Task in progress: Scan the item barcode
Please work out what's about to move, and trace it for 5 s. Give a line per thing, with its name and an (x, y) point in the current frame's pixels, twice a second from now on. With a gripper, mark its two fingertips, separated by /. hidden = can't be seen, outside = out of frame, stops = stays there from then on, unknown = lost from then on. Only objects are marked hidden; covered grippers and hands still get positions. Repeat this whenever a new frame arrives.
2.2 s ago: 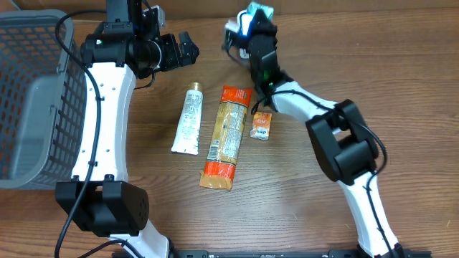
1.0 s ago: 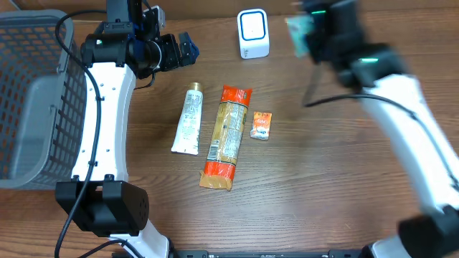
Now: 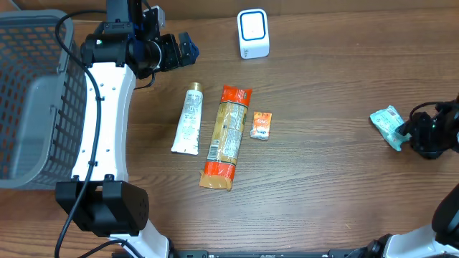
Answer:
small orange packet: (261, 125) (261, 125) (261, 125) (257, 123) (258, 102) (272, 70) (277, 60) (289, 22) hidden (257, 9) (280, 25)
robot's right gripper: (396, 129)/(411, 144) (317, 86)/(333, 94) (261, 121)/(276, 126) (264, 130)/(266, 131) (263, 99)/(263, 99) (279, 71)/(279, 71) (280, 85)/(280, 85) (288, 6)/(288, 6) (259, 15)/(259, 14) (264, 18)/(264, 18) (291, 34)/(291, 34)

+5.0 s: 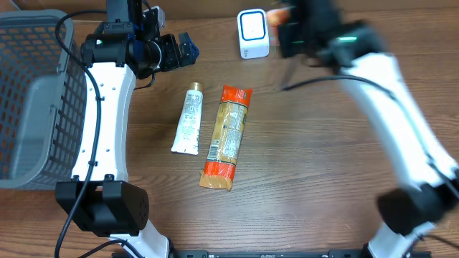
small orange packet: (280, 25) (346, 109) (369, 146) (369, 146) (369, 146) (369, 146) (369, 146) hidden (369, 146) stops
spaghetti pack with red ends: (227, 138) (227, 138) (227, 138) (227, 138) (221, 137) (215, 137) (217, 133) (245, 99) (271, 64) (288, 48) (292, 24)
robot's right gripper: (291, 34)/(291, 34) (353, 113)/(353, 113) (360, 133)/(380, 142) (251, 103)/(273, 108) (225, 127)/(247, 133) (223, 135)/(230, 137) (222, 135)/(225, 136) (247, 85)/(248, 85) (282, 56)/(282, 57) (297, 67)/(299, 68) (297, 1)/(300, 0)

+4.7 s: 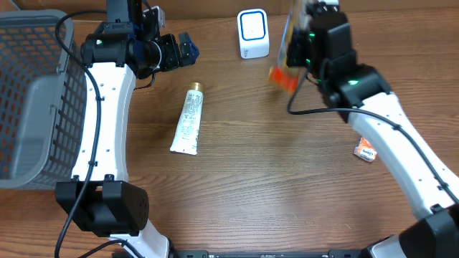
teal packet: hidden (393, 128) (393, 128) (393, 128) (393, 128) (393, 128) (397, 128) hidden (404, 128) stops
small orange packet: (369, 146) (369, 146) (369, 146) (369, 146) (369, 146) (369, 146) (382, 149) (389, 150) stops
spaghetti pack with red ends: (296, 37) (290, 16) (248, 24) (254, 28) hidden (354, 105) (358, 138) (359, 146) stops
robot's right gripper: (298, 31)/(301, 31) (285, 1)/(288, 0) (252, 30)/(254, 29) (253, 25)/(255, 24) (266, 38)/(268, 37) (352, 90)/(355, 90) (352, 133)/(367, 133) (329, 61)/(348, 63) (219, 77)/(234, 81) (195, 112)/(208, 114) (191, 120)/(199, 121)

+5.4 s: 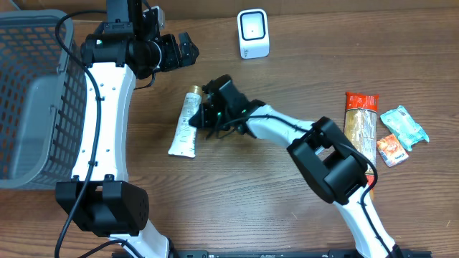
white tube with gold cap: (186, 122) (233, 94) (257, 82) (282, 64) (288, 27) (267, 10) (270, 30) (289, 70) (309, 113) (330, 137) (339, 138)
robot's right gripper: (196, 123)/(196, 123) (245, 97)/(245, 97) (269, 72)/(269, 72) (283, 76)/(283, 76) (300, 14)/(300, 14) (270, 30)/(270, 30) (269, 30)/(269, 30) (273, 51)/(273, 51) (307, 120)/(307, 120) (322, 134)/(357, 135) (354, 44)/(404, 45)

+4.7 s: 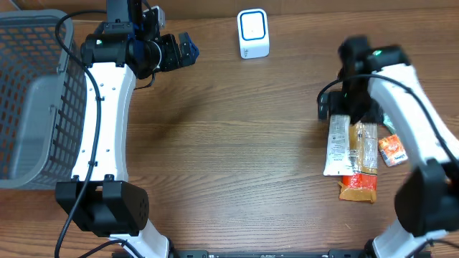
robot's left gripper: (164, 62)/(196, 52) (164, 62)/(196, 52) (164, 62)/(196, 52) (164, 62)/(196, 52) (164, 62)/(196, 52) (164, 62)/(196, 52) (160, 68)/(194, 58) (140, 67)/(187, 82) (151, 130)/(191, 141) (153, 148)/(191, 155) (152, 148)/(190, 154)
robot's right gripper: (323, 114)/(361, 117) (406, 68)/outside outside (389, 121)/(432, 126) (360, 142)/(396, 144) stops

